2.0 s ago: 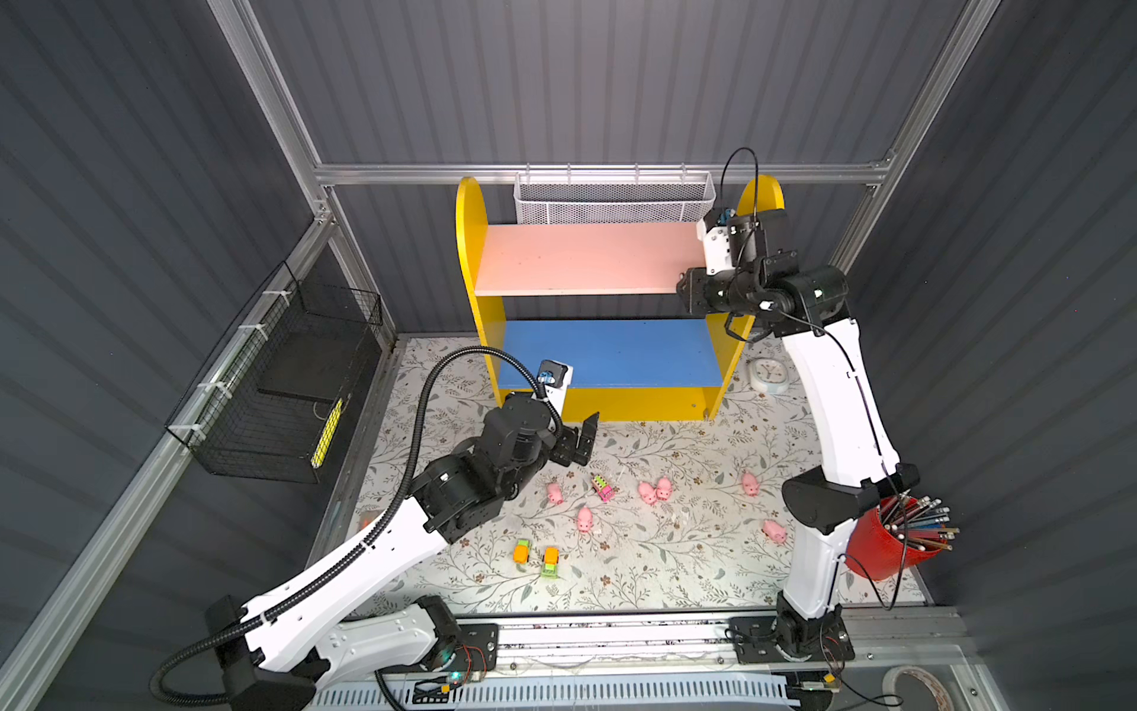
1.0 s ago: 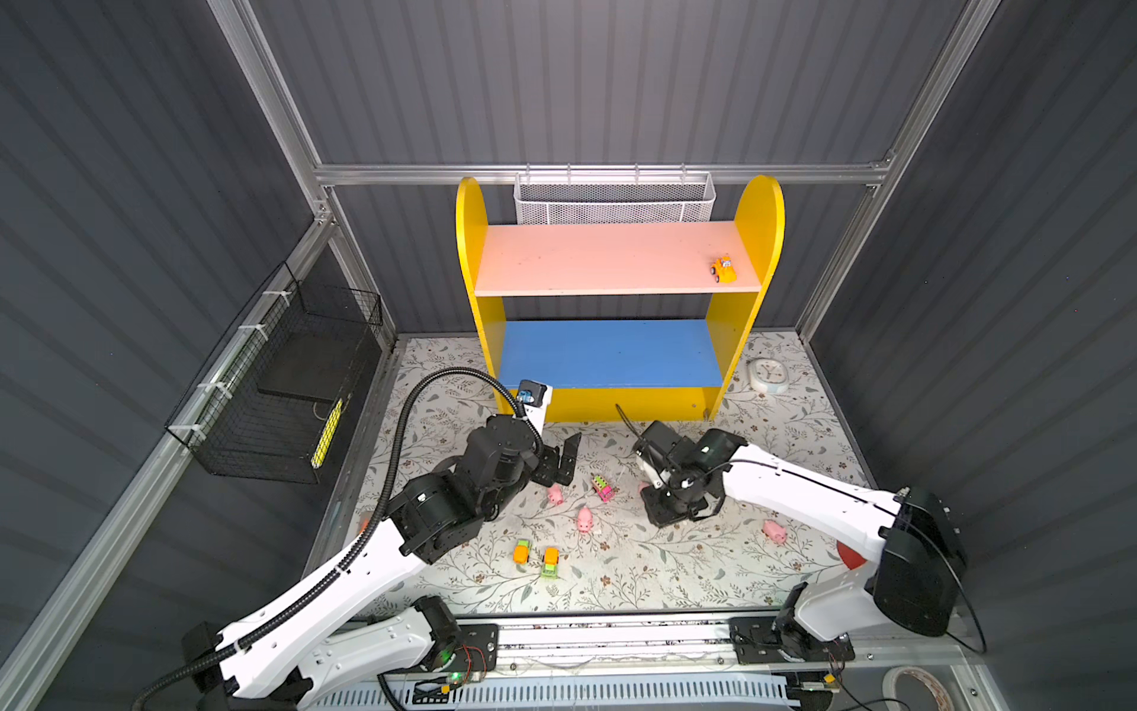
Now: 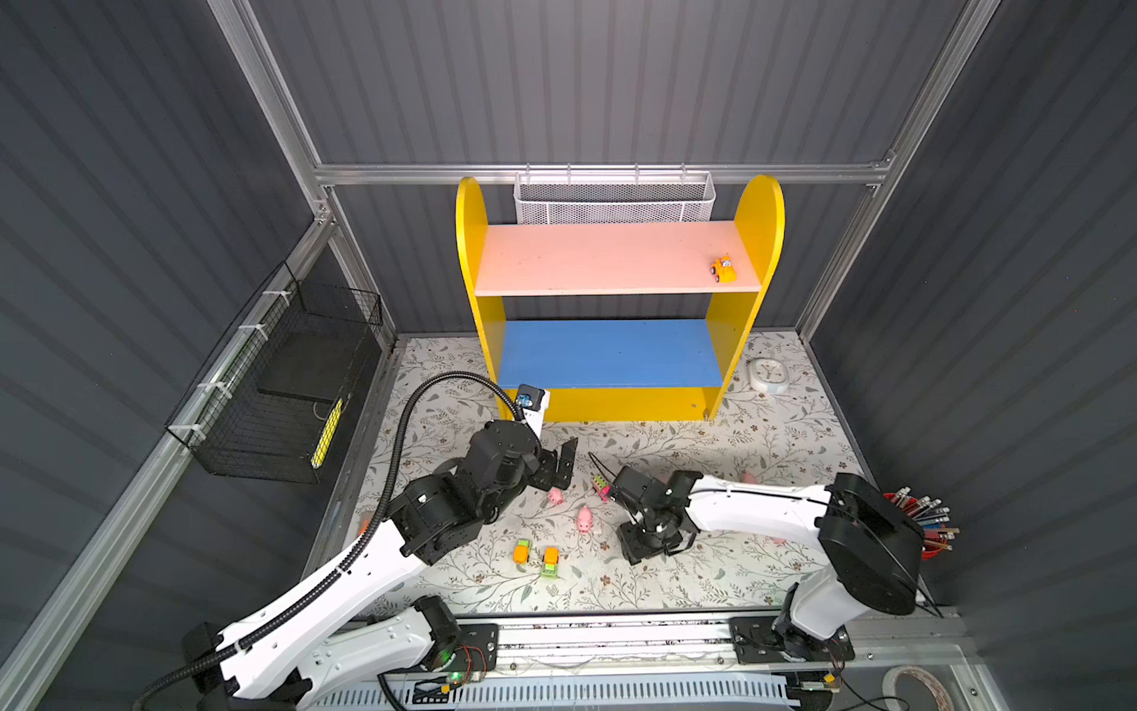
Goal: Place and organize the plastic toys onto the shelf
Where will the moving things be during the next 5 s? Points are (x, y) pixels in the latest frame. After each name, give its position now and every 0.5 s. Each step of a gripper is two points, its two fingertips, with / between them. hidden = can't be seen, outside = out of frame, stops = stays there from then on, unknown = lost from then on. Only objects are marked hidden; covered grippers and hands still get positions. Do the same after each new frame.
green toy truck with pink top: hidden hidden hidden hidden (642, 480) (672, 379) (675, 323) (669, 330) (651, 432) stops
robot's right gripper: (624, 556)/(648, 547) (626, 565)/(651, 552) (619, 550)/(642, 539) (626, 553)/(641, 547) (628, 494)/(644, 489) (661, 391)/(679, 387) (662, 284)/(682, 281) (671, 271)/(691, 268) (671, 325)/(693, 321) (664, 437)/(687, 435) (658, 431)/(674, 433)

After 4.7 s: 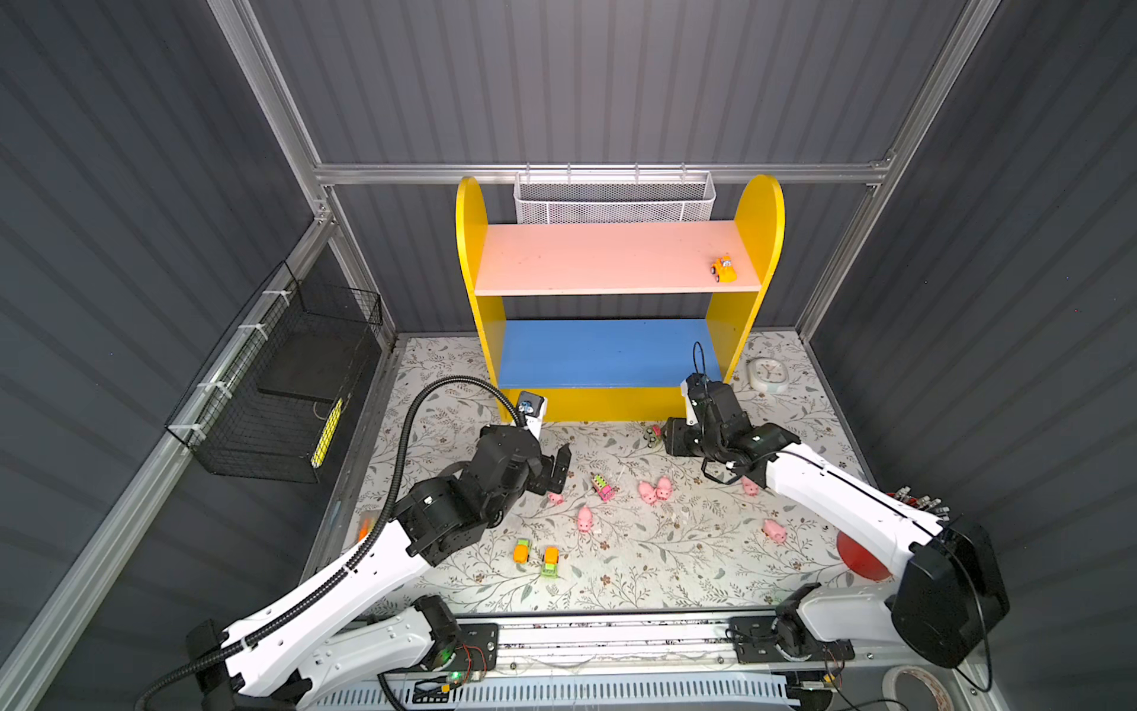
robot's left gripper: (516, 429)/(567, 447) (515, 434)/(566, 451) (516, 435)/(567, 452) (515, 434)/(565, 451) (508, 437)/(559, 455) (497, 440)/(549, 457) (497, 441)/(549, 458) (502, 443)/(553, 460) (504, 439)/(555, 456) stops
robot's right gripper: (661, 433)/(681, 434) (658, 431)/(674, 434) (653, 428)/(668, 432) (652, 436)/(667, 439) (642, 438)/(658, 440) (635, 443)/(655, 445) (625, 440)/(651, 436) (626, 443)/(650, 437) (628, 446)/(652, 438) (629, 443)/(653, 435) (632, 436)/(656, 430)

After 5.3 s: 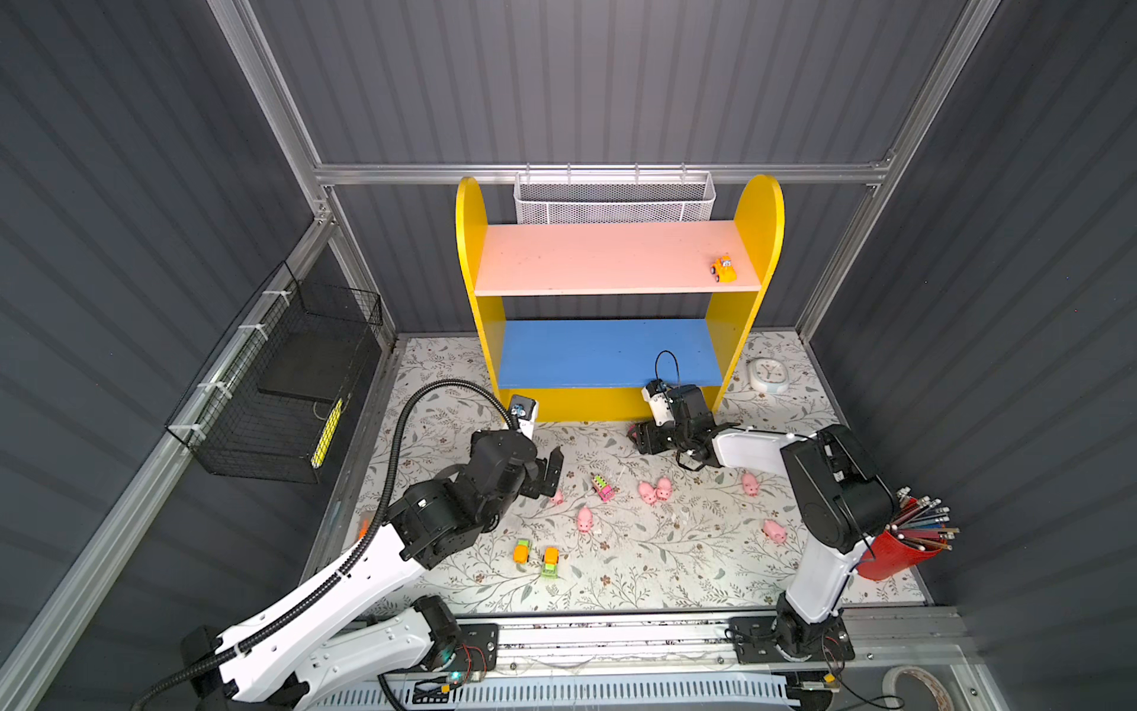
green toy truck with pink top: hidden hidden hidden (633, 435) (632, 436) (631, 437) (631, 437) (638, 433) (664, 415) (691, 396) (696, 316)
robot's left gripper: (506, 434)/(558, 450) (503, 434)/(556, 449) (502, 434)/(555, 450) (499, 436)/(552, 451) (506, 439)/(558, 455) (523, 456)/(571, 473) (525, 456)/(572, 474) (524, 458)/(572, 476) (526, 457)/(574, 473) (540, 449)/(587, 465) (553, 428)/(601, 445)
robot's right gripper: (627, 435)/(651, 428) (617, 439)/(640, 431) (616, 453)/(640, 445) (616, 446)/(641, 439) (617, 444)/(638, 439) (620, 447)/(639, 442) (622, 444)/(640, 441) (625, 446)/(637, 444) (636, 436)/(649, 433) (680, 406)/(695, 403) (684, 326)/(702, 323)

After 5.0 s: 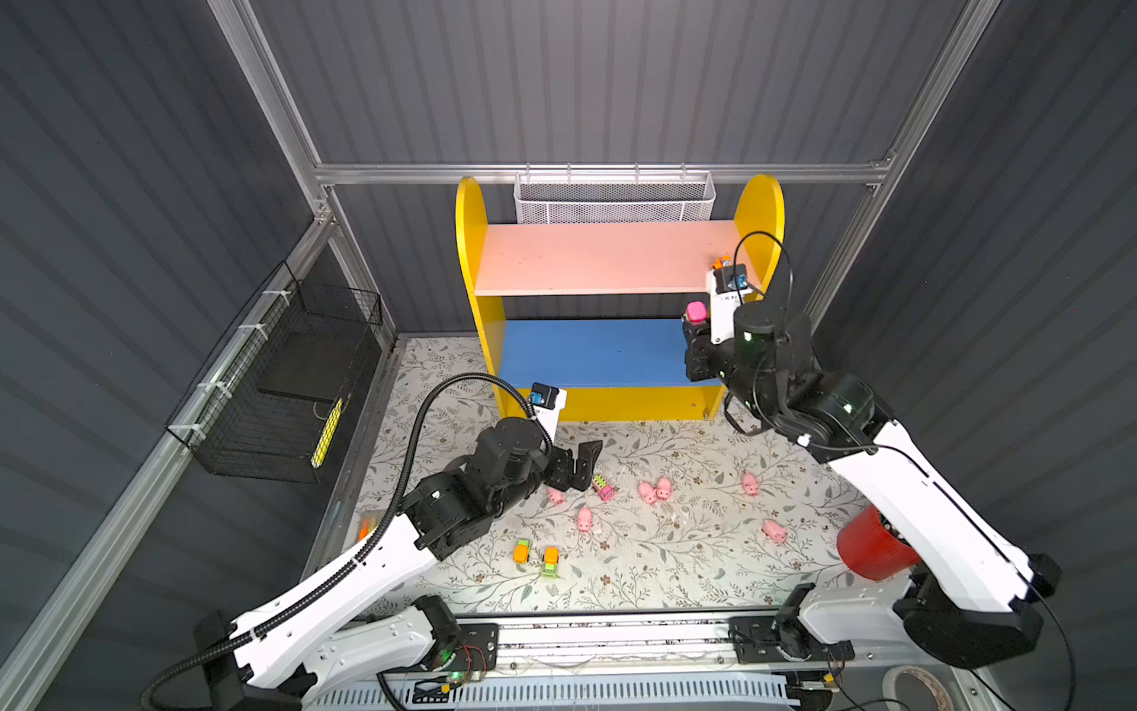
green toy truck with pink top: (696, 316) (696, 254) (680, 261) (673, 261) (673, 260) (673, 261) hidden hidden hidden (672, 267) (672, 267)
robot's left gripper: (553, 428)/(601, 445) (556, 415)/(605, 434) (554, 413)/(603, 433) (551, 411)/(601, 432) (549, 410)/(599, 431) (546, 408)/(596, 429) (541, 408)/(592, 429) (532, 409)/(584, 429) (522, 420)/(574, 438) (525, 480)/(571, 491) (516, 504)/(560, 508)
robot's right gripper: (684, 326)/(702, 323) (682, 265)/(700, 263) (663, 273)/(678, 271) (664, 268)/(681, 266) (661, 270)/(678, 268) (662, 269)/(681, 268) (654, 270)/(684, 269) (643, 269)/(678, 267) (667, 291)/(707, 286) (674, 436)/(708, 430) (638, 481)/(668, 473)

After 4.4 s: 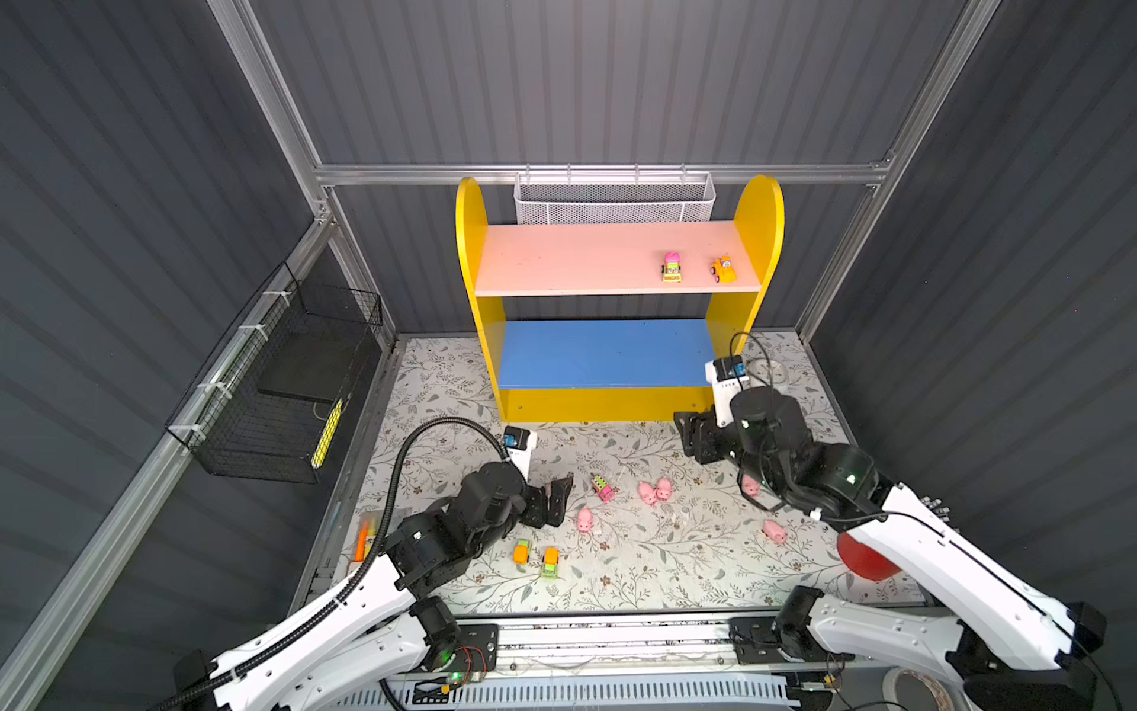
pink toy truck with green end: (602, 487) (602, 487) (602, 487) (602, 487) hidden hidden hidden hidden (609, 418) (624, 349) (637, 280)
robot's left gripper: (525, 468)/(572, 481) (520, 504)/(564, 509) (500, 506)/(546, 508) (495, 507)/(541, 509) (496, 507)/(543, 510) (498, 506)/(544, 508) (497, 505)/(544, 508) (496, 506)/(543, 509) (504, 487)/(552, 494) (525, 448)/(574, 463) (531, 430)/(581, 448)
robot's right gripper: (674, 415)/(709, 408) (648, 477)/(679, 470) (605, 499)/(630, 489) (591, 501)/(613, 491) (585, 492)/(606, 482) (585, 493)/(604, 484) (589, 489)/(604, 482) (593, 488)/(605, 482) (598, 437)/(611, 432) (612, 364)/(628, 359) (628, 268)/(646, 265)

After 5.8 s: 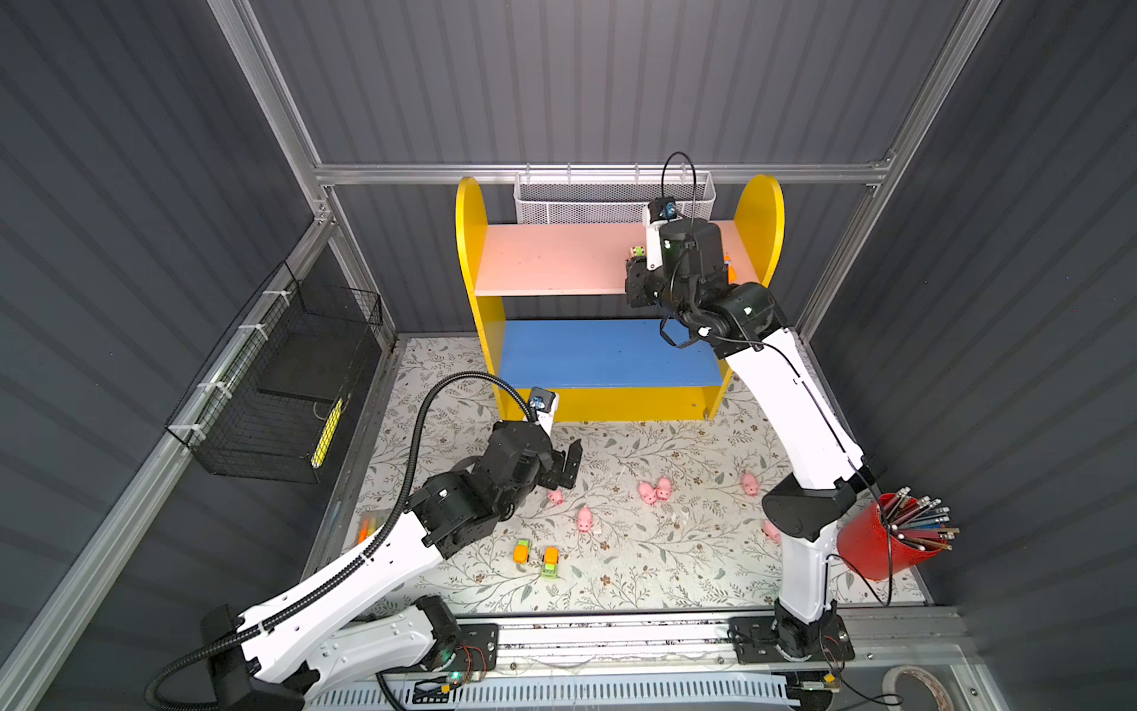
robot's left gripper: (529, 425)/(579, 443) (527, 425)/(577, 443) (526, 424)/(577, 443) (526, 423)/(576, 443) (525, 423)/(575, 442) (524, 423)/(575, 442) (514, 420)/(566, 439) (492, 437)/(546, 447) (492, 489)/(540, 491) (483, 534)/(524, 528) (483, 546)/(523, 540)
robot's right gripper: (625, 267)/(642, 265) (621, 271)/(637, 269) (624, 268)/(642, 266) (622, 266)/(642, 265) (617, 266)/(642, 265) (609, 265)/(642, 263) (614, 249)/(650, 246) (631, 311)/(668, 303) (648, 413)/(687, 402) (647, 462)/(687, 449) (634, 488)/(676, 472)

